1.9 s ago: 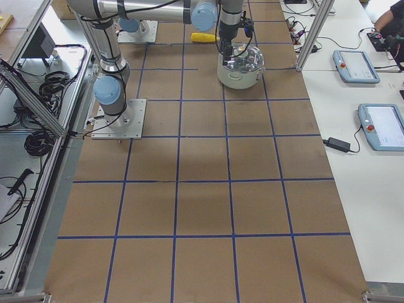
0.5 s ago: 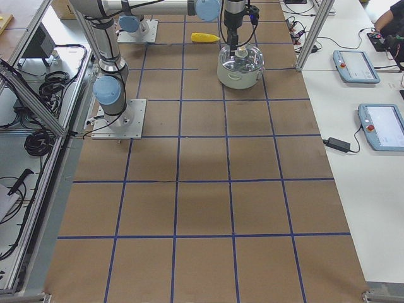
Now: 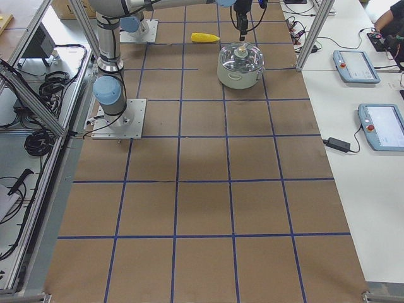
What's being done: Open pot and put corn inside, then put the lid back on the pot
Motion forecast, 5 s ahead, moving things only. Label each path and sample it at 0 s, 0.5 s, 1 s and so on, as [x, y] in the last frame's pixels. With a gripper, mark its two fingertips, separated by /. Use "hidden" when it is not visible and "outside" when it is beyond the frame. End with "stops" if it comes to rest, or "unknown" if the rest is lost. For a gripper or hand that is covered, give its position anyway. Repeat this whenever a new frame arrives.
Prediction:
glass pot lid: [241, 56] [241, 56] [241, 56] [241, 56] [241, 56] [241, 56] [241, 56] [241, 56] [241, 52] [241, 49] [241, 44]
robot's left gripper: outside outside outside outside outside outside outside outside outside outside/[215, 5] [208, 13]/[207, 21]
robot's right gripper: [240, 29]/[243, 40] [245, 36]/[247, 48] [243, 37]/[246, 49] [243, 41]/[245, 52] [242, 44]/[244, 55] [242, 47]/[244, 56] [242, 49]/[244, 55] [241, 48]/[243, 54] [241, 45]/[242, 51] [242, 41]/[243, 47] [244, 34]/[244, 40]

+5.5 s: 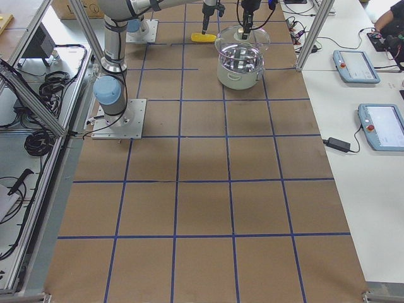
glass pot lid: [242, 40] [233, 46] [224, 51] [217, 56] [217, 57] [217, 59] [217, 61] [218, 63] [220, 61] [222, 56] [225, 50]
yellow corn cob: [205, 38] [206, 37] [207, 36] [211, 34] [224, 28] [234, 28] [238, 39] [241, 51] [242, 58] [241, 61] [239, 65]
robot's left gripper: [204, 25]/[203, 32] [202, 31]/[202, 39] [203, 34]/[202, 41] [207, 34]/[207, 36] [223, 22]/[222, 25] [237, 29]/[237, 31] [241, 45]/[241, 48] [239, 54]/[240, 56] [238, 54]/[239, 60] [241, 40]/[243, 49] [236, 11]/[237, 20]
robot's right gripper: [244, 32]/[244, 39] [237, 40]/[237, 47] [226, 45]/[225, 52] [221, 46]/[220, 53] [219, 48]/[219, 55] [220, 49]/[219, 56] [221, 53]/[220, 60] [221, 55]/[220, 62] [220, 55]/[220, 62] [221, 52]/[220, 59] [225, 42]/[225, 49]

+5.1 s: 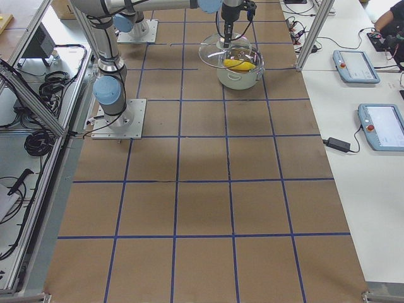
glass pot lid: [225, 50] [232, 48] [235, 50] [236, 53] [237, 55] stops
robot's left gripper: [234, 8]/[236, 16] outside outside stops
robot's right gripper: [226, 41]/[226, 48] [234, 38]/[235, 44] [237, 42]/[238, 48] [237, 46]/[238, 52] [237, 47]/[239, 53] [240, 47]/[241, 53] stops

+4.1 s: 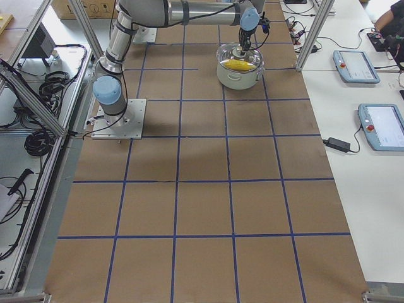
robot's right gripper: [241, 49]/[242, 55] [241, 49]/[242, 54] [241, 48]/[242, 54] [241, 48]/[242, 54] [242, 48]/[243, 53] [242, 48]/[243, 54] [243, 48]/[244, 54] [245, 45]/[247, 53] [248, 39]/[250, 48] [249, 38]/[252, 48] [237, 42]/[239, 54]

